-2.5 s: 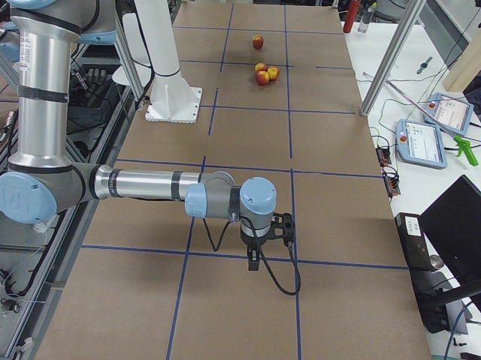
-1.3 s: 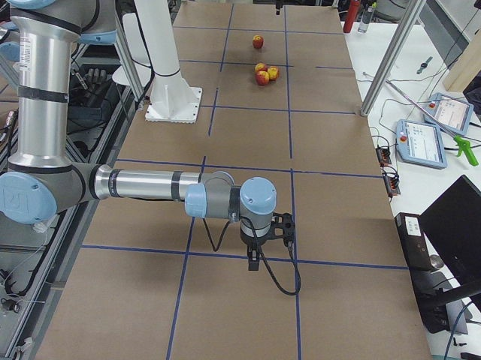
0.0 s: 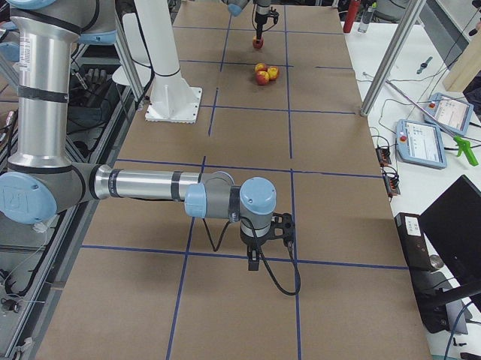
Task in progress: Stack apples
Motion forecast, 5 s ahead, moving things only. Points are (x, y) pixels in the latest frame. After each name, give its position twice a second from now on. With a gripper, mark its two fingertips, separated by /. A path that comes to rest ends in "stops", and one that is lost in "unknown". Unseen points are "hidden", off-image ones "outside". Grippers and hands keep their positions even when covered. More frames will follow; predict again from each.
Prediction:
red-yellow apple: (258, 42) (258, 42) (258, 42) (258, 42) (258, 42) (259, 42) (263, 44) (266, 45) (273, 46) (268, 56) (264, 61)
robot's left gripper: (259, 39)/(258, 47) (256, 37)/(256, 45) (257, 38)/(256, 46) (257, 39)/(256, 47) (258, 41)/(257, 49) (260, 43)/(259, 50) (261, 45)/(260, 51) (269, 47)/(268, 52) (275, 48)/(275, 53) (269, 59)/(270, 64) (264, 64)/(265, 70)

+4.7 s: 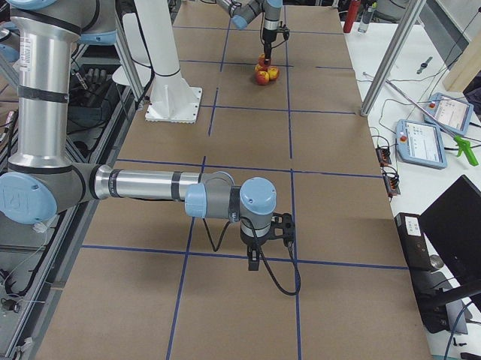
robot's left gripper: (266, 62)/(267, 67) (264, 65)/(265, 70) (264, 65)/(265, 70) (265, 66)/(265, 71) (267, 66)/(267, 72) (267, 65)/(267, 72) (273, 49)/(275, 55) (283, 24)/(283, 31) (286, 6)/(284, 14) outside/(279, 3) outside/(276, 3)

